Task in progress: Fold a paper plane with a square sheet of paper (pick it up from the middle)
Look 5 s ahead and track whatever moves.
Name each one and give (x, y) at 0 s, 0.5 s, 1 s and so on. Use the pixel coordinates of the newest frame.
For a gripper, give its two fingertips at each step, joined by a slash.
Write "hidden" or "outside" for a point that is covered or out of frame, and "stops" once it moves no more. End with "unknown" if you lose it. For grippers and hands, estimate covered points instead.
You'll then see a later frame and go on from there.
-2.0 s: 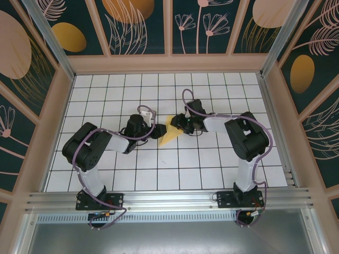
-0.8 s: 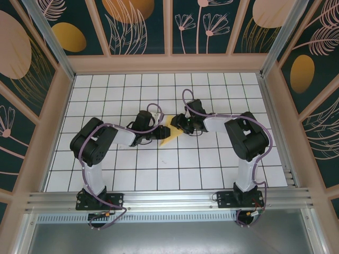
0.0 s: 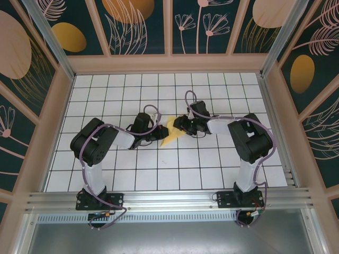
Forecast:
robot's left gripper: (169, 132)/(170, 132) (169, 132)/(169, 132) (169, 132)/(169, 132) (169, 132)/(169, 132) (167, 133)/(169, 131) (163, 129)/(165, 128) (166, 132)/(168, 131) stops

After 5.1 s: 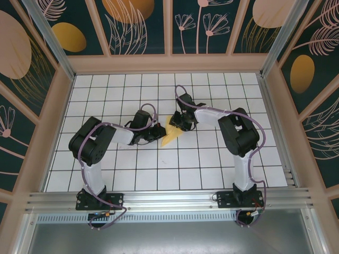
robot's right gripper: (173, 125)/(178, 127) (173, 125)/(177, 127) (172, 114)/(174, 115) (171, 125)/(171, 125) (171, 129)/(171, 129) (176, 126)/(176, 126) (176, 119)/(176, 119) (174, 121)/(175, 121) (181, 112)/(181, 112) (172, 116)/(172, 116) (172, 126)/(172, 126)

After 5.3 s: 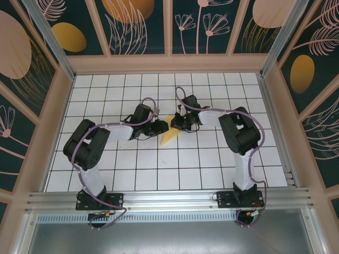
robot's left gripper: (165, 130)/(169, 129) (168, 133)/(171, 132) (167, 135)/(169, 134) (167, 136)/(168, 136) (166, 136)/(167, 136) (165, 138)/(167, 138) (164, 140)/(166, 140) (164, 140)/(165, 140) (163, 142)/(164, 142) (161, 146)/(161, 146) (165, 137)/(165, 136)

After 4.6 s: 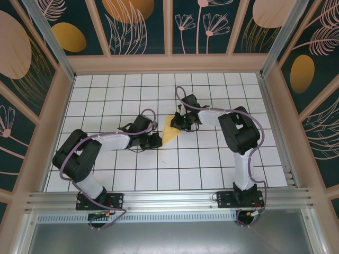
robot's left gripper: (161, 145)/(162, 144) (165, 138)/(166, 138) (164, 141)/(164, 141) (164, 141)/(164, 141) (164, 141)/(164, 141) (164, 142)/(164, 142) (165, 141)/(165, 141) (165, 129)/(170, 127) (165, 129)/(168, 128) (165, 131)/(165, 131) (163, 132)/(164, 131)
robot's right gripper: (172, 127)/(172, 127) (172, 127)/(172, 127) (171, 126)/(171, 126) (167, 133)/(167, 133) (167, 134)/(167, 134) (173, 125)/(173, 125) (185, 109)/(185, 109) (181, 114)/(186, 116) (174, 121)/(179, 124) (174, 121)/(178, 124) (172, 121)/(175, 123)

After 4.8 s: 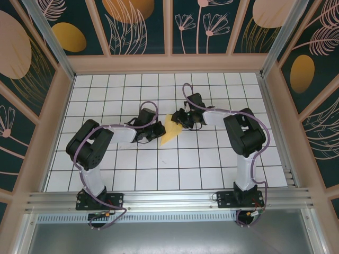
yellow folded paper: (172, 127) (171, 127) (171, 127) (170, 128) (170, 128) (170, 128) (170, 128) (170, 128) (170, 128) (167, 119) (165, 108)
robot's left gripper: (164, 132)/(164, 131) (163, 132)/(163, 131) (162, 132)/(163, 132) (161, 132)/(164, 130) (161, 132)/(164, 130) (160, 133)/(163, 131) (160, 133)/(163, 130) (160, 133)/(163, 130) (155, 128)/(161, 124) (153, 122)/(161, 115) (160, 114)/(163, 109)
robot's right gripper: (173, 120)/(176, 123) (173, 120)/(177, 123) (173, 120)/(178, 123) (174, 120)/(178, 124) (171, 118)/(176, 122) (173, 119)/(178, 123) (172, 120)/(177, 124) (170, 119)/(173, 122) (171, 121)/(171, 121) (169, 101)/(169, 101) (165, 98)/(165, 98)

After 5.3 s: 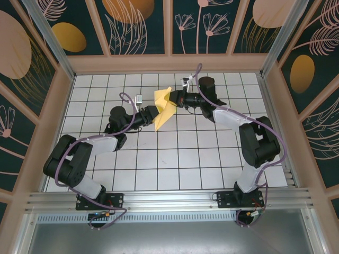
yellow folded paper: (164, 107) (164, 110) (147, 110) (148, 113) (153, 116) (152, 116) (151, 117) (154, 120) (160, 124) stops
robot's left gripper: (161, 112)/(162, 109) (160, 114)/(160, 113) (141, 107)/(143, 107) (142, 116)/(144, 116) (151, 119)/(159, 121) (140, 105)/(155, 103) (112, 126)/(126, 116) (114, 125)/(128, 115) (119, 125)/(132, 115) (127, 129)/(138, 120) (141, 131)/(149, 124)
robot's right gripper: (166, 98)/(166, 98) (171, 100)/(174, 103) (187, 103)/(195, 108) (202, 108)/(208, 113) (204, 107)/(210, 113) (185, 106)/(192, 110) (145, 120)/(149, 120) (149, 126)/(153, 126) (161, 134)/(164, 133) (160, 125)/(163, 125) (164, 126)/(166, 126)

